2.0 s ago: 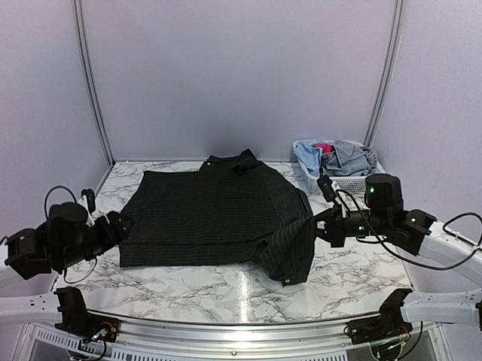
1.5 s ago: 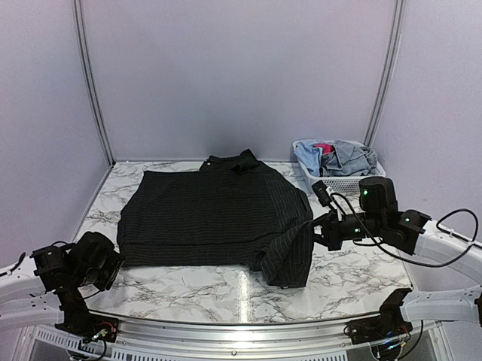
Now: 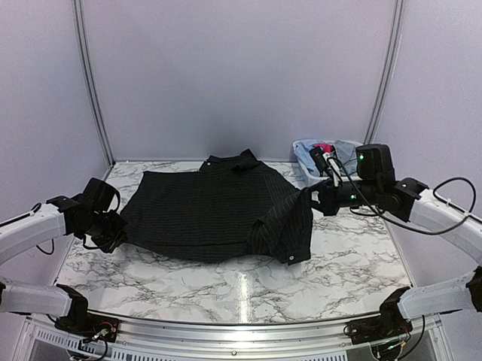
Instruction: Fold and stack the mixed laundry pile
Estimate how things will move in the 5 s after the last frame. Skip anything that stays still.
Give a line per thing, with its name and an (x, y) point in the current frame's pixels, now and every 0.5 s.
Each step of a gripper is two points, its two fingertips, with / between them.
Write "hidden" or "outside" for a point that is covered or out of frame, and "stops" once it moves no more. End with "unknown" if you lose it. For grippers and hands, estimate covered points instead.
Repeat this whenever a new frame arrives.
black pinstriped shirt: (221, 211) (219, 207) (217, 204) (216, 203) (215, 203) (215, 204) (215, 204) (215, 204) (214, 203) (217, 207) (223, 215)
robot's left gripper: (125, 238)/(125, 238) (124, 227)/(124, 227) (127, 228)/(127, 228) (128, 229)/(128, 228) (124, 230)/(131, 224) (114, 218)/(135, 201) (116, 231)/(138, 215) (117, 238)/(140, 222) (117, 237)/(134, 228) (115, 235)/(129, 230) (106, 240)/(124, 232)
robot's right gripper: (296, 198)/(296, 198) (281, 170)/(281, 170) (265, 149)/(265, 149) (259, 158)/(259, 158) (243, 157)/(249, 154) (277, 153)/(293, 151) (297, 230)/(306, 231) (290, 239)/(299, 238) (291, 230)/(291, 230) (302, 231)/(302, 231) (313, 259)/(317, 259)

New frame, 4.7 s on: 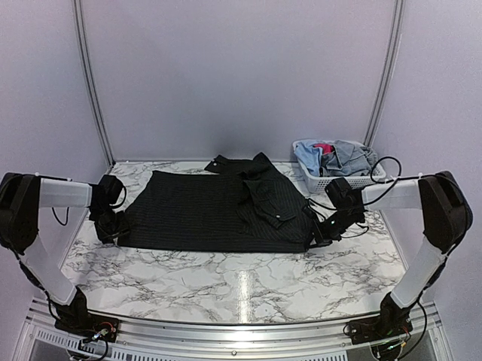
black pinstriped shirt: (219, 210) (226, 218) (226, 218) stops
robot's left gripper: (113, 241)/(127, 235) (115, 222)/(134, 214) (135, 242)/(153, 236) (126, 249)/(146, 240) (130, 211)/(155, 202) (129, 208)/(154, 199) (128, 202)/(153, 193) (128, 202)/(153, 193) (126, 201)/(152, 192) (149, 195)/(174, 184) (147, 195)/(171, 182)
robot's right gripper: (306, 247)/(306, 247) (311, 245)/(321, 245) (287, 239)/(295, 239) (293, 248)/(301, 249) (290, 218)/(299, 219) (290, 228)/(291, 228) (290, 221)/(290, 221) (292, 235)/(294, 236) (291, 233)/(291, 233) (256, 175)/(256, 175) (236, 137)/(236, 137)

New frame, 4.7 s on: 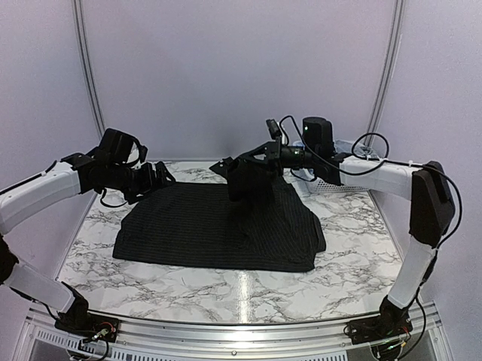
robot's left gripper: (151, 194)/(175, 182) (141, 203)/(164, 188) (141, 226)/(162, 213) (163, 247)/(182, 236) (189, 264)/(204, 255) (197, 266)/(212, 255) (203, 262)/(215, 253) (211, 266)/(214, 264) (184, 242)/(184, 242) (155, 238)/(155, 238) (134, 220)/(150, 222)
robot's right gripper: (245, 156)/(245, 156) (219, 166)/(219, 166) (204, 231)/(204, 231) (214, 243)/(221, 250) (237, 218)/(247, 222) (227, 244)/(233, 244) (237, 259)/(243, 259) (237, 257)/(244, 256) (267, 253)/(275, 252) (282, 264)/(291, 263) (282, 262)/(291, 261)

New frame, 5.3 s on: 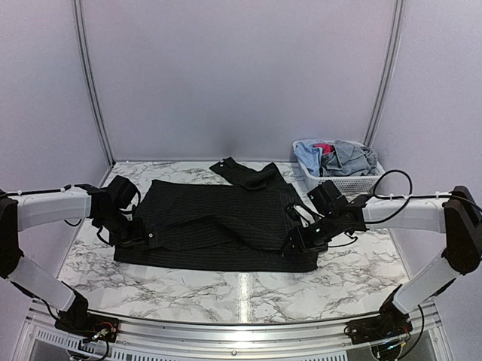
robot's left gripper: (134, 247)/(148, 243) (144, 248)/(154, 244) (141, 250)/(153, 245) (147, 234)/(147, 234) (129, 232)/(129, 232) (140, 214)/(140, 214) (158, 188)/(158, 188) (164, 149)/(164, 149) (149, 208)/(149, 208) (122, 243)/(133, 239) (145, 224)/(159, 222)
robot's right gripper: (282, 250)/(290, 249) (288, 264)/(297, 263) (289, 263)/(297, 262) (287, 262)/(295, 261) (287, 262)/(295, 261) (287, 262)/(295, 261) (286, 261)/(294, 260) (284, 259)/(292, 258) (287, 261)/(295, 259) (300, 263)/(313, 263) (278, 234)/(288, 235)

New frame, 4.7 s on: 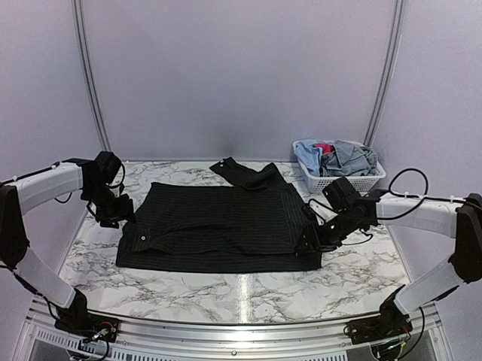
black pinstriped shirt: (224, 226) (224, 226) (226, 230) (229, 239) (230, 242) stops
robot's left gripper: (119, 226)/(136, 222) (148, 239)/(162, 237) (138, 252)/(153, 250) (128, 258)/(146, 254) (178, 255)/(188, 264) (224, 264)/(228, 274) (230, 269)/(233, 279) (229, 269)/(230, 274) (230, 267)/(230, 267) (207, 238)/(221, 260) (161, 224)/(184, 217)
robot's right gripper: (295, 249)/(308, 250) (270, 243)/(278, 244) (281, 254)/(289, 254) (291, 270)/(300, 271) (277, 262)/(285, 262) (278, 274)/(286, 274) (278, 273)/(286, 273) (280, 270)/(288, 271) (281, 270)/(288, 270) (287, 269)/(295, 269) (273, 254)/(280, 254)

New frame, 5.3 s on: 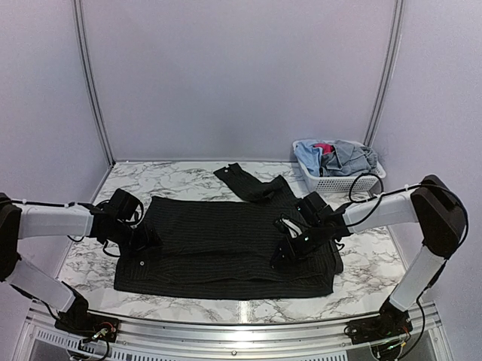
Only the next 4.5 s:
black pinstriped shirt: (228, 244) (225, 259) stops
robot's left gripper: (142, 255)/(161, 245) (125, 271)/(146, 257) (138, 212)/(164, 202) (137, 196)/(161, 184) (133, 205)/(156, 194) (129, 206)/(152, 195) (134, 203)/(151, 197) (133, 207)/(148, 203) (135, 209)/(149, 205) (140, 208)/(150, 206)
robot's right gripper: (271, 264)/(278, 263) (272, 286)/(279, 285) (267, 189)/(277, 189) (245, 203)/(252, 202) (230, 192)/(237, 192) (245, 161)/(255, 164) (270, 186)/(280, 186) (288, 209)/(299, 209) (284, 207)/(290, 207) (283, 200)/(283, 200)

